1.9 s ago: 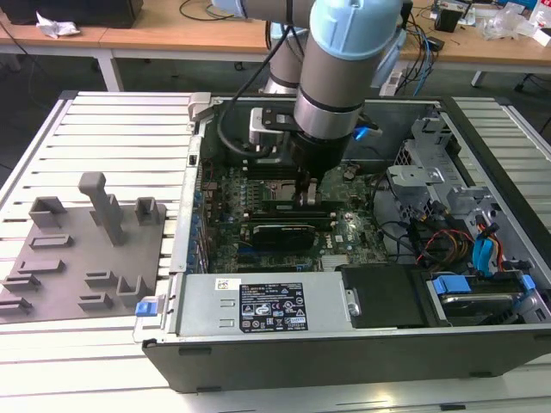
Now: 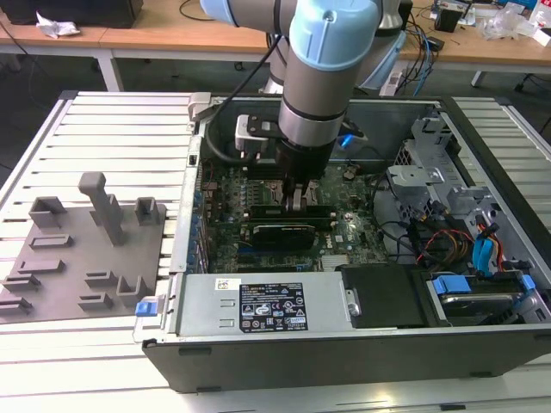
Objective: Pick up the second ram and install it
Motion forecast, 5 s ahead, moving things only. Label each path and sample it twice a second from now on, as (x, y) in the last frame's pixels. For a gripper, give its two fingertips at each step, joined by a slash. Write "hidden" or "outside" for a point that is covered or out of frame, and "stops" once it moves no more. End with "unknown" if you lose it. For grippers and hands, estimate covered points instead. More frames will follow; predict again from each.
gripper: (287, 214)/(287, 215) (286, 214)/(286, 216) (286, 214)/(286, 216) (287, 205)/(287, 210) (288, 198)/(288, 198) (288, 197)/(288, 197) (288, 192)/(288, 202) (287, 196)/(287, 210) (287, 202)/(287, 215) (286, 207)/(286, 220) (286, 211)/(286, 216)

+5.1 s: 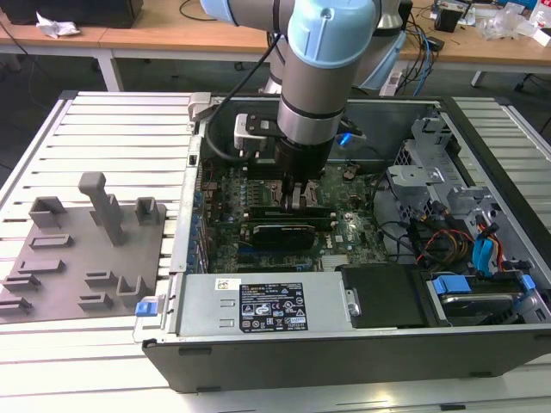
gripper: (286, 212)/(286, 215) (286, 213)/(286, 214) (287, 208)/(287, 209) (287, 210)/(287, 212) (287, 210)/(287, 211) (288, 210)/(288, 211) (287, 212)/(287, 213) (287, 212)/(287, 213) (287, 208)/(288, 213) (288, 199)/(288, 199) (289, 198)/(289, 199)

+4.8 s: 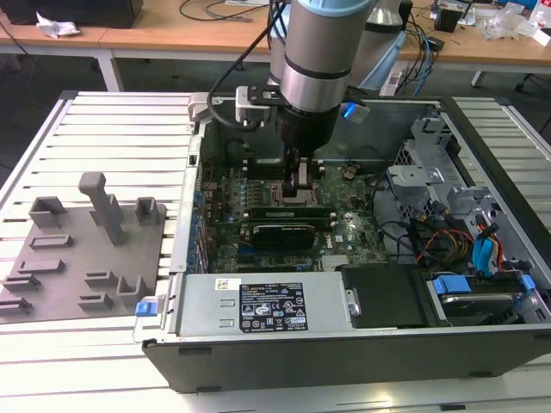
gripper: (288, 199)/(288, 199) (306, 201)/(306, 201) (325, 206)/(325, 206) (326, 208)/(326, 209) (311, 209)/(311, 209) (294, 210)/(294, 210) (270, 212)/(270, 212) (269, 213)/(269, 213) (285, 210)/(285, 210) (292, 203)/(292, 204) (292, 200)/(292, 200)

